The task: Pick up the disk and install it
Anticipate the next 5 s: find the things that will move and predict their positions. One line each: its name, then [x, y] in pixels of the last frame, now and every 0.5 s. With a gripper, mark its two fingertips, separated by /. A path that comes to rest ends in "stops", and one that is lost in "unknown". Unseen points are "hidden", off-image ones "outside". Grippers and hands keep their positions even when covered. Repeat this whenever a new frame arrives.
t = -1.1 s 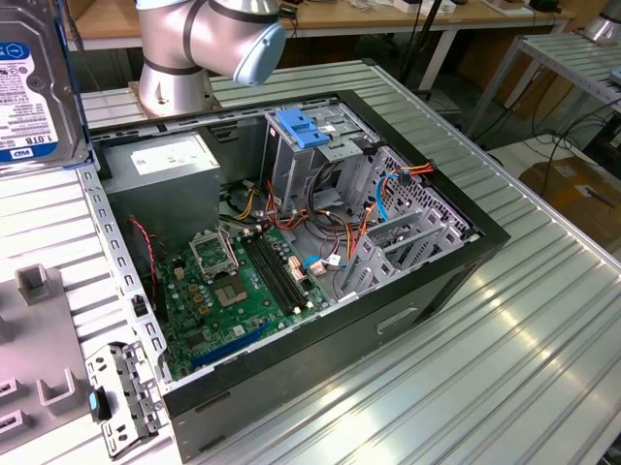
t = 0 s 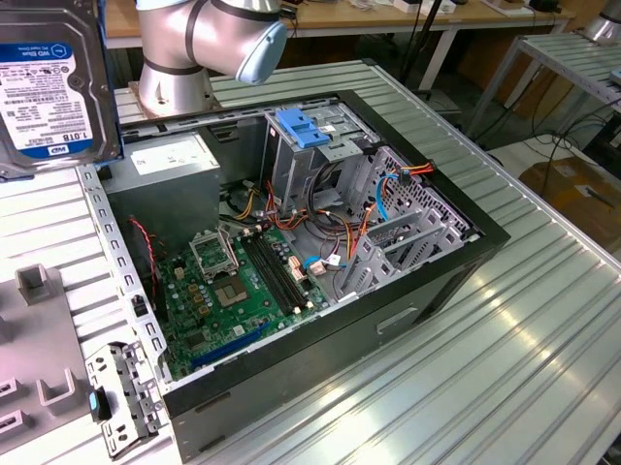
hard disk in blue caddy: [41, 82] [44, 82] [47, 82] [50, 82] [53, 82] [56, 82] [62, 81] [69, 80] [80, 79] [94, 78] [122, 75]
gripper: outside outside outside outside outside outside/[2, 54] [7, 37]/[11, 53] [15, 37]/[19, 53] [25, 36]/[30, 52] [38, 35]/[44, 51] [85, 33]/[92, 48]

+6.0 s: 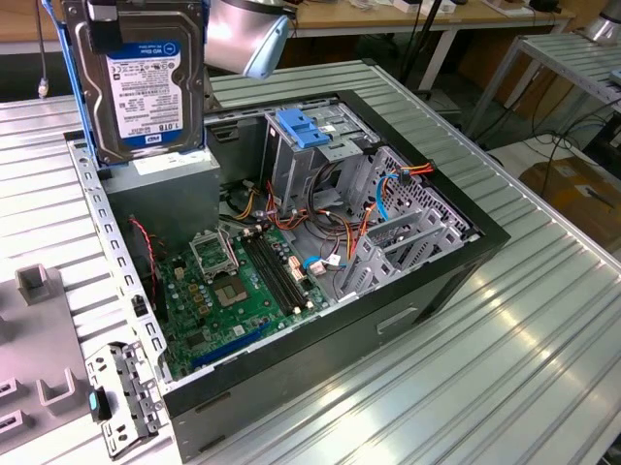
hard disk in blue caddy: [136, 78] [145, 79] [150, 79] [155, 79] [162, 79] [169, 79] [177, 79] [185, 79] [194, 78] [202, 78] [210, 77]
gripper: [101, 36]/[109, 51] [109, 38]/[117, 53] [116, 38]/[125, 53] [123, 38]/[132, 52] [131, 38]/[140, 52] [139, 38]/[148, 53] [146, 39]/[156, 53] [157, 38]/[167, 53] [165, 38]/[175, 52] [174, 38]/[184, 52] [181, 38]/[192, 51]

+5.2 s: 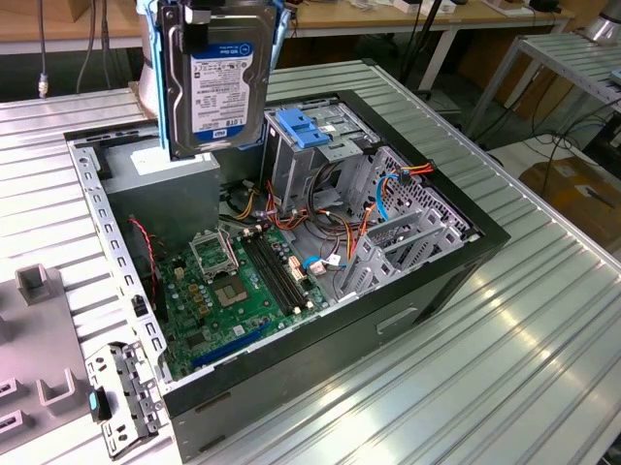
hard disk in blue caddy: [213, 77] [223, 76] [232, 75] [241, 75] [250, 74] [260, 74] [267, 79] [273, 84] [280, 90] [286, 95] [290, 99]
gripper: [184, 38]/[195, 51] [192, 37]/[203, 51] [203, 37]/[214, 50] [212, 37]/[224, 50] [222, 37]/[234, 50] [234, 37]/[246, 50] [246, 44]/[259, 58] [256, 54]/[270, 68] [261, 57]/[274, 72] stops

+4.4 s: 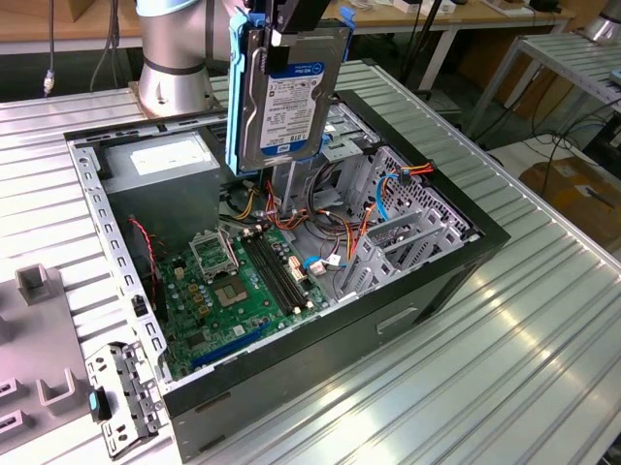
hard disk in blue caddy: [285, 94] [289, 98] [293, 102] [297, 106] [308, 111] [321, 117] [337, 126] [354, 137] [371, 147] [387, 156] [397, 160]
gripper: [261, 57]/[274, 72] [262, 59]/[276, 73] [266, 63]/[280, 78] [271, 69]/[286, 84] [280, 77]/[295, 93] [296, 80]/[312, 96] [312, 88]/[329, 104] [327, 103]/[345, 120] [348, 110]/[366, 127] [368, 121]/[387, 138] [384, 127]/[404, 144]

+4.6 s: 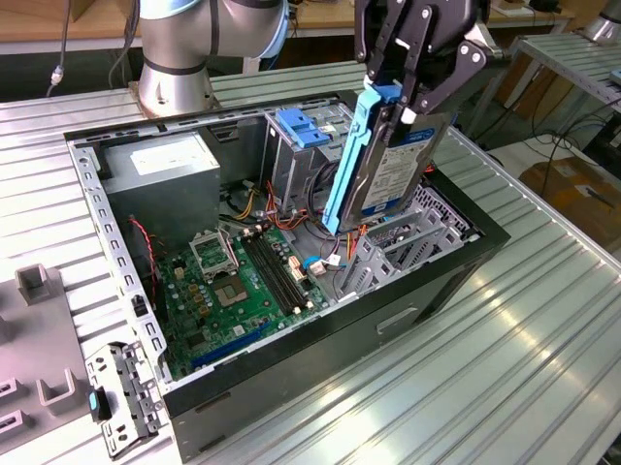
hard disk in blue caddy: [390, 158] [399, 160] [408, 162] [417, 165] [426, 167] [429, 169] [427, 172] [426, 175] [424, 178] stops
gripper: [371, 123]/[390, 140] [388, 127]/[407, 145] [402, 129]/[421, 145] [413, 130]/[433, 146] [422, 133]/[441, 148] [424, 139]/[442, 154] [421, 141]/[440, 156] [417, 142]/[436, 157] [415, 146]/[433, 161] stops

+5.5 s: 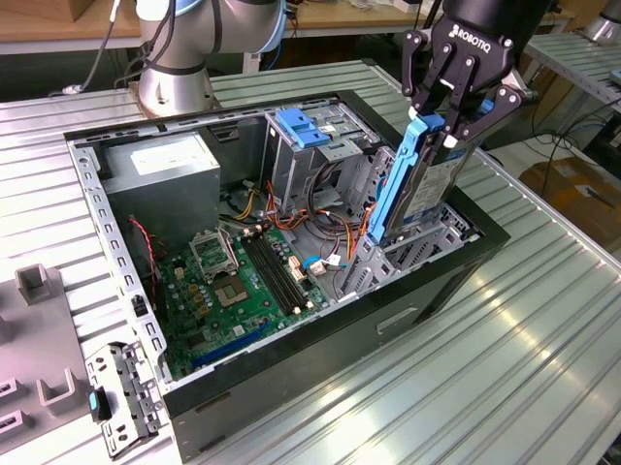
hard disk in blue caddy: [425, 178] [425, 179] [425, 180] [425, 181] [424, 183] [424, 184] [424, 184] [423, 186] [421, 190] [418, 195] [415, 200]
gripper: [416, 146]/[434, 161] [416, 147]/[434, 162] [416, 149]/[434, 164] [416, 150]/[434, 166] [415, 153]/[433, 169] [415, 154]/[432, 169] [415, 154]/[432, 169] [414, 156]/[432, 171] [412, 160]/[429, 175] [410, 165]/[427, 180] [408, 171]/[424, 186]

